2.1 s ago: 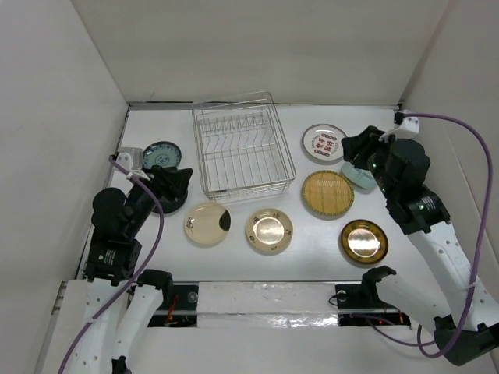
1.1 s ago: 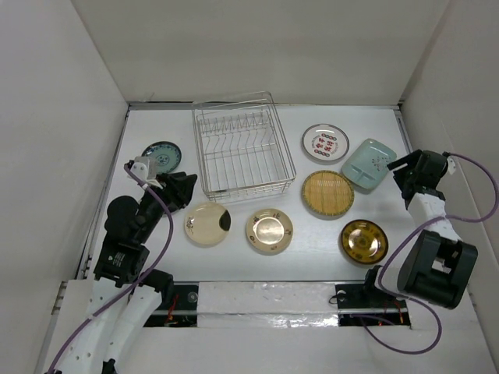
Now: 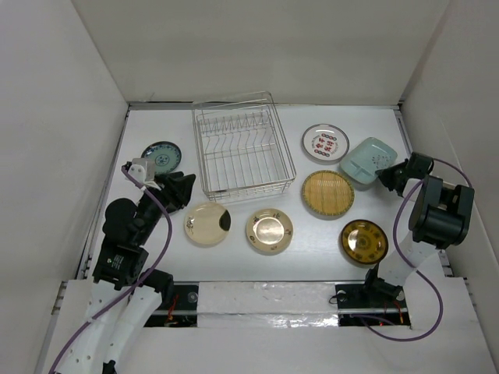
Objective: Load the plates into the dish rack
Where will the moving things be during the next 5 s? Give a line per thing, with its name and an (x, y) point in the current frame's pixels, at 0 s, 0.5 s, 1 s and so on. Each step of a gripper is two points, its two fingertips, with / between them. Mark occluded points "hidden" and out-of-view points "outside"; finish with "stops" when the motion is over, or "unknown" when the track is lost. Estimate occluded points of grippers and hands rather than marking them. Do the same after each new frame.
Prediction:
pale green rectangular plate: (369, 161) (361, 134) (318, 105) (278, 107) (277, 108) (272, 114) (268, 119) stops
white plate with red characters: (325, 143) (325, 143) (325, 143) (325, 143) (325, 143) (325, 143) (325, 143) (325, 143) (325, 143) (325, 143) (316, 122)
robot's right gripper: (379, 173)/(379, 173) (390, 155)/(390, 155) (326, 95)/(326, 95) (286, 102)/(286, 102) (291, 98)/(291, 98) (280, 107)/(280, 107) (272, 113)/(272, 113) (267, 102)/(281, 99) (350, 137)/(360, 144) (340, 155)/(345, 163) (339, 151)/(339, 151)

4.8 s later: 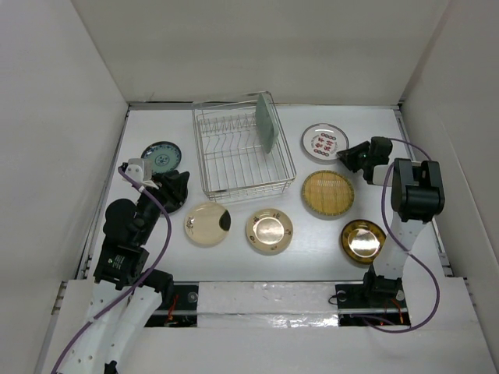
white plate with red characters: (325, 142) (303, 94) (289, 65) hidden hidden (259, 121) stops
woven bamboo plate: (327, 193) (327, 193) (327, 193) (327, 193) (327, 193) (327, 193) (327, 193) (327, 193) (321, 183) (289, 128) (258, 101)
robot's right gripper: (337, 153)/(338, 155) (349, 125)/(349, 125) (286, 76)/(286, 76) (273, 101)/(273, 101) (266, 115)/(266, 115) (268, 116)/(283, 116) (349, 184)/(359, 190) (346, 193)/(354, 200) (345, 187)/(345, 187) (344, 122)/(344, 122) (262, 94)/(262, 94)

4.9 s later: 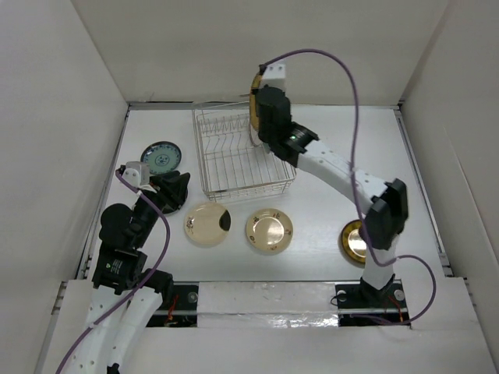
woven bamboo plate: (258, 101) hidden hidden (251, 122) stops
cream plate with small floral motifs: (269, 231) (269, 231) (269, 231) (269, 231) (269, 231) (267, 231) (265, 228) (255, 150) hidden (245, 119) (243, 122)
robot's left gripper: (180, 170)/(188, 172) (180, 170)/(188, 172) (179, 170)/(188, 172) (179, 170)/(188, 172) (182, 171)/(184, 172) (180, 171)/(187, 172) (178, 171)/(185, 172) (177, 171)/(179, 172) stops
robot's right gripper: (272, 91)/(272, 91) (259, 100)/(259, 100) (252, 115)/(252, 115) (249, 118)/(267, 114) (285, 180)/(294, 178) (285, 227)/(292, 227) (284, 224)/(284, 224) (273, 130)/(273, 130) (262, 93)/(262, 93) (255, 111)/(255, 111) (252, 120)/(252, 120)

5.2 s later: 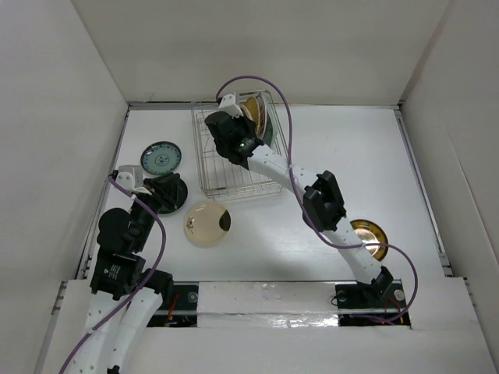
cream plate with dark patch: (207, 224) (207, 224) (207, 224) (207, 224) (207, 224) (208, 224) (209, 220) (199, 189) hidden (236, 121) (236, 121)
robot's right gripper: (255, 121)/(255, 121) (255, 115)/(255, 115) (248, 121)/(254, 120) (233, 157)/(233, 157) (229, 233)/(235, 232) (223, 225)/(228, 226) (235, 232)/(235, 232) (223, 147)/(223, 147) (246, 119)/(246, 119) (249, 116)/(249, 116) (246, 119)/(246, 119)

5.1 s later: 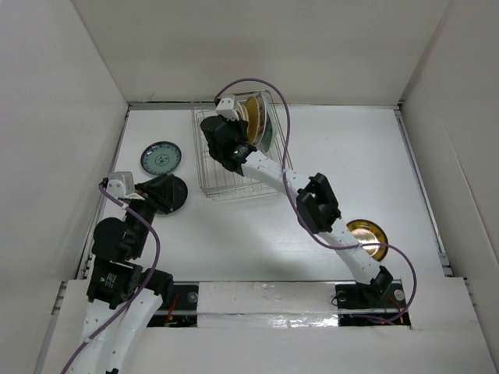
yellow plate with brown rim: (364, 242) (364, 242) (364, 242) (364, 242) (364, 242) (364, 242) (360, 236) (337, 207) (335, 202) stops
robot's right gripper: (247, 121)/(247, 121) (249, 119)/(249, 119) (245, 123)/(245, 123) (234, 129)/(242, 129) (267, 159)/(267, 159) (351, 201)/(364, 214) (340, 212)/(352, 225) (310, 187)/(321, 196) (341, 177)/(341, 177) (346, 203)/(351, 210) (360, 201)/(366, 208)

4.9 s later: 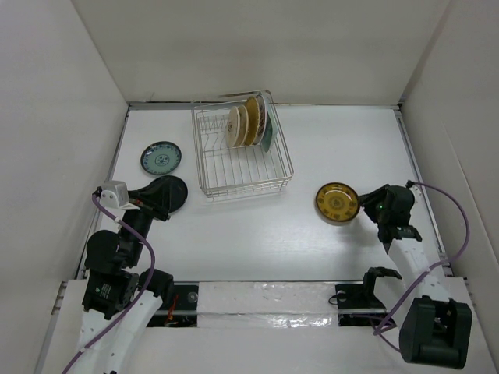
yellow plate with brown rim: (338, 202) (335, 195) (308, 145) (238, 97) (232, 110) (229, 117) (227, 127) stops
robot's left gripper: (167, 177)/(170, 177) (167, 177)/(170, 177) (172, 174)/(175, 175) (178, 173)/(180, 173) (180, 174)/(181, 174) (178, 174)/(180, 173) (174, 174)/(181, 173) (176, 177)/(177, 176) (156, 214)/(163, 202) (155, 222)/(160, 207) (157, 213)/(160, 205)
robot's right gripper: (360, 197)/(365, 204) (353, 210)/(353, 210) (332, 136)/(332, 136) (248, 97)/(248, 97) (242, 105)/(242, 105) (237, 112)/(237, 112) (228, 128)/(233, 128) (230, 112)/(231, 112) (236, 146)/(237, 146) (233, 144)/(241, 142) (233, 145)/(241, 143)

